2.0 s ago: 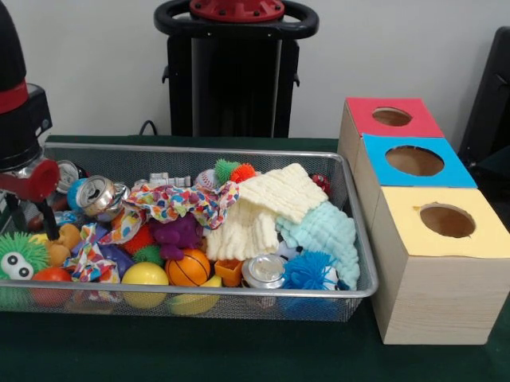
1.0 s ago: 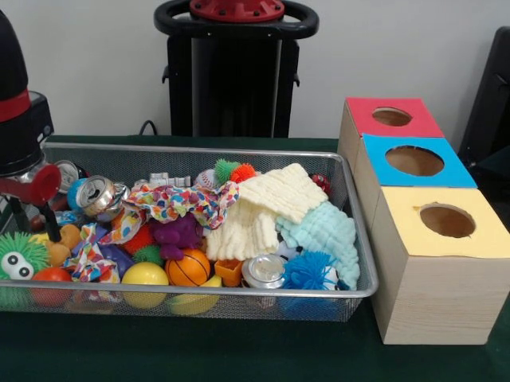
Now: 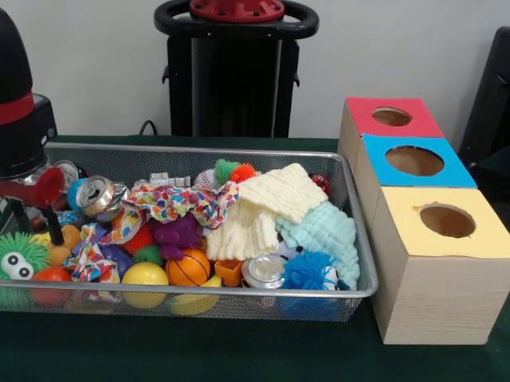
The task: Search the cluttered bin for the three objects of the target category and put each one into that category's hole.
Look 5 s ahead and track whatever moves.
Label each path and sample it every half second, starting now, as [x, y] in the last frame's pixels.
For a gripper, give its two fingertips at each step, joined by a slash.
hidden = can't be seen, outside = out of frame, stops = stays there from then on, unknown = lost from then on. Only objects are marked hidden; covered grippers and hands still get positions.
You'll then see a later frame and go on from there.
small tan plush animal: [58, 245] [58, 246] [57, 246] [59, 246] [68, 248] [72, 249] [72, 252] [73, 254] [78, 249] [111, 212] [130, 181]
large crumpled polka-dot paper: [171, 208] [171, 208] [171, 208] [171, 208] [172, 208] [173, 208] [173, 208] [174, 208] [174, 207] [182, 203] [175, 208]
small crumpled polka-dot paper: [93, 263] [92, 263] [92, 263] [95, 263] [99, 266] [100, 267] [101, 266] [101, 266] [103, 265] [114, 258] [92, 265]
gripper: [52, 242]/[28, 236] [49, 248]/[25, 242] [47, 260]/[23, 253] [51, 264]/[27, 258] [73, 260]/[48, 255] [90, 256]/[64, 251] [81, 267]/[66, 264] [72, 264]/[72, 264] [77, 255]/[77, 255] [106, 215]/[106, 214] [125, 183]/[125, 183]

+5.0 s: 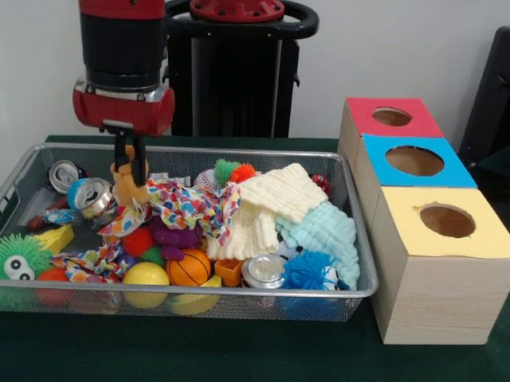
small tan plush animal: [130, 181] [157, 146] [224, 116] [285, 93] [322, 67] [325, 44] [338, 32] [358, 45] [362, 66] [367, 84] [394, 84]
gripper: [126, 181]/[126, 181] [152, 149]/[152, 149] [223, 117]/[223, 117] [292, 91]/[291, 91] [322, 67]/[321, 67] [322, 40]/[322, 40] [333, 31]/[333, 31] [354, 44]/[354, 44] [354, 71]/[354, 71] [361, 86]/[361, 85] [392, 87]/[391, 87]

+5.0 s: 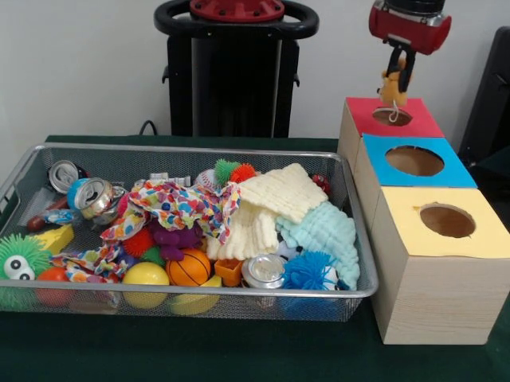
small tan plush animal: [394, 84] [414, 95] [408, 107] [398, 119] [401, 116] [429, 102] [427, 95] [419, 87] [410, 78] [394, 77] [372, 92]
gripper: [392, 87]/[391, 87] [409, 97]/[409, 97] [401, 110]/[401, 110] [392, 119]/[391, 119] [396, 115]/[396, 115] [423, 101]/[423, 101] [423, 95]/[423, 95] [412, 87]/[412, 87] [403, 78]/[403, 78] [387, 77]/[387, 77] [365, 90]/[365, 90]

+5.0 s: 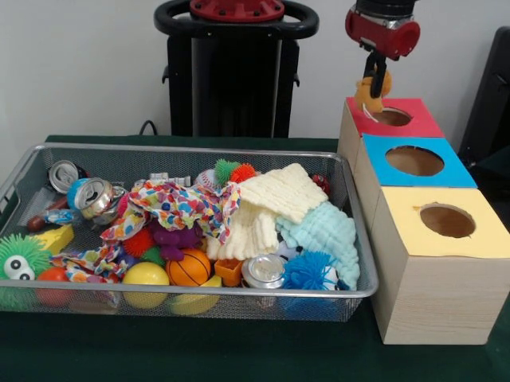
small tan plush animal: [372, 92] [366, 115] [375, 115] [393, 110] [393, 111] [392, 115] stops
gripper: [365, 90]/[365, 90] [358, 117]/[357, 117] [367, 115]/[367, 114] [385, 109]/[385, 109] [385, 112]/[385, 112] [385, 118]/[385, 118] stops

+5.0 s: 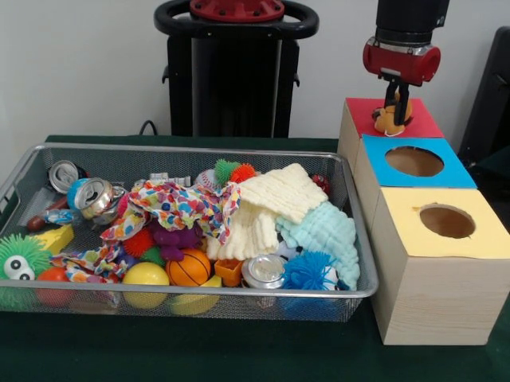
small tan plush animal: [393, 116] [393, 116] [393, 115] [391, 112] [384, 105] [377, 98] [377, 100] [380, 105] [391, 113] [394, 119] [387, 125]
gripper: [387, 121]/[386, 121] [387, 121]/[387, 121] [387, 120]/[386, 120] [384, 115]/[384, 115] [376, 104]/[376, 104] [370, 100]/[369, 99] [370, 100]/[370, 100] [375, 107]/[375, 107] [385, 117]/[384, 116] [388, 126]/[388, 125] [387, 135]/[370, 125]

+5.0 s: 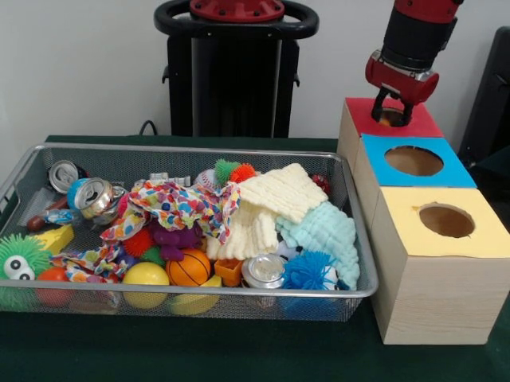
gripper: [387, 135]/[370, 125] [387, 135]/[370, 125] [374, 131]/[374, 131] [370, 131]/[370, 131] [374, 116]/[374, 116] [386, 78]/[386, 78] [398, 53]/[398, 53] [402, 48]/[402, 48] [400, 48]/[400, 48] [396, 49]/[396, 49] [396, 49]/[396, 49]

